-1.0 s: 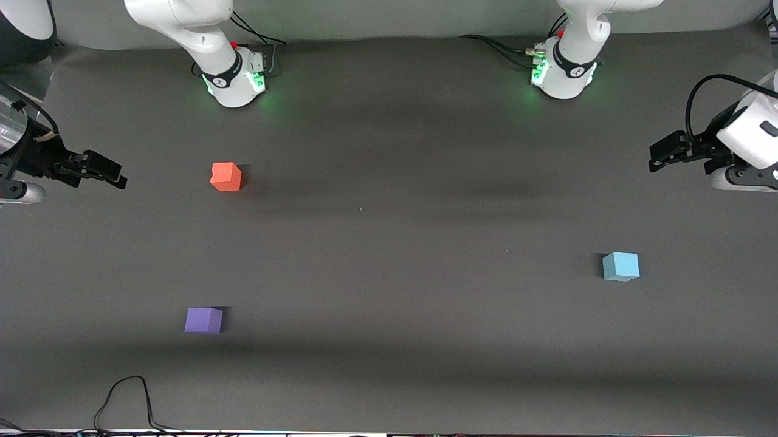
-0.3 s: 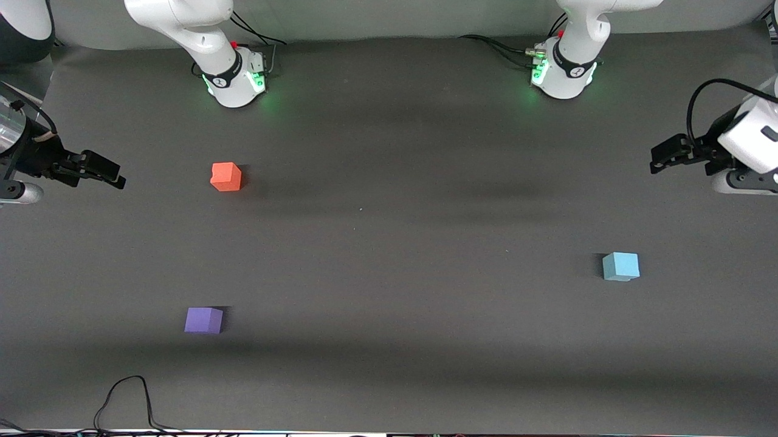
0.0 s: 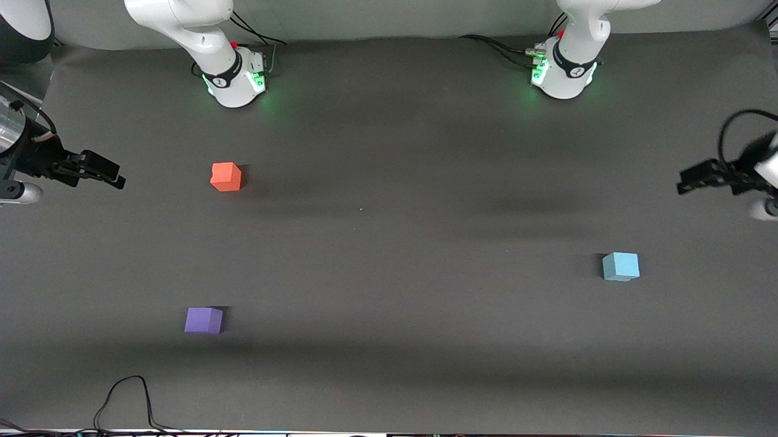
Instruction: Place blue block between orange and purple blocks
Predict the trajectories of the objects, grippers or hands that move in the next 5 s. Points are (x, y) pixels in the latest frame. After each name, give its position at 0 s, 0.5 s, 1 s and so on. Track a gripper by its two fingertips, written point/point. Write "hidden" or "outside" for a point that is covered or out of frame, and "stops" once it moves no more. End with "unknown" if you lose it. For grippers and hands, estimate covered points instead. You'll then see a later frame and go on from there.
robot's left gripper: (682, 191)/(733, 191) (688, 242)/(737, 244) (636, 275)/(674, 278) (606, 274)/(640, 278) (609, 274)/(632, 276) (623, 273)/(645, 275) (611, 269)/(635, 270) (457, 239)/(480, 237) (377, 224)/(396, 224) (368, 223)/(385, 223) (362, 228)/(395, 228)
robot's right gripper: (79, 183)/(121, 185) (81, 183)/(123, 185) (81, 183)/(123, 185) (84, 183)/(125, 185) (84, 183)/(125, 185) (85, 183)/(126, 185) (85, 183)/(127, 185) (86, 183)/(127, 185) (88, 184)/(129, 186) (99, 187)/(140, 188) (116, 187)/(158, 186)

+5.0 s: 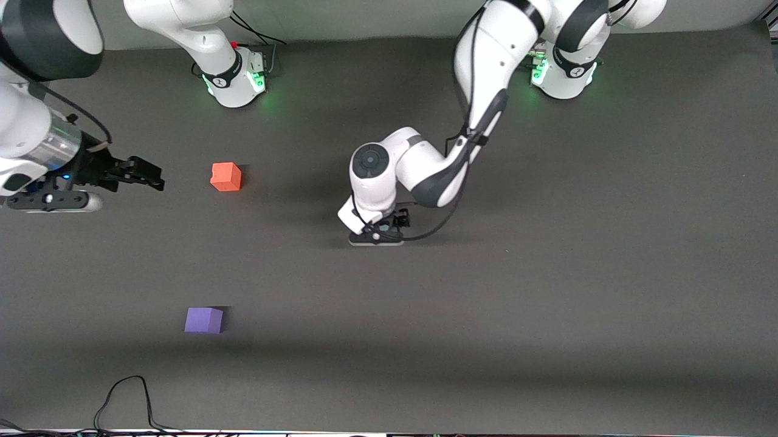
light blue block: hidden (378, 216) (378, 216) (378, 216) (375, 216) (338, 223) (258, 236) (210, 239) (216, 244) stops
robot's left gripper: (364, 230)/(397, 229) (448, 253)/(488, 249) (594, 232)/(638, 232) (643, 207)/(693, 205) (657, 202)/(708, 200) (669, 193)/(723, 192) (664, 186)/(718, 185) (662, 186)/(717, 185) stops
robot's right gripper: (119, 187)/(161, 186) (205, 191)/(247, 188) (337, 198)/(374, 194) (361, 210)/(393, 209) (362, 214)/(386, 214) (339, 222)/(358, 223) (221, 234)/(242, 234) (194, 236)/(213, 236) (208, 242)/(226, 241) (198, 243)/(227, 241) (157, 232)/(189, 226)

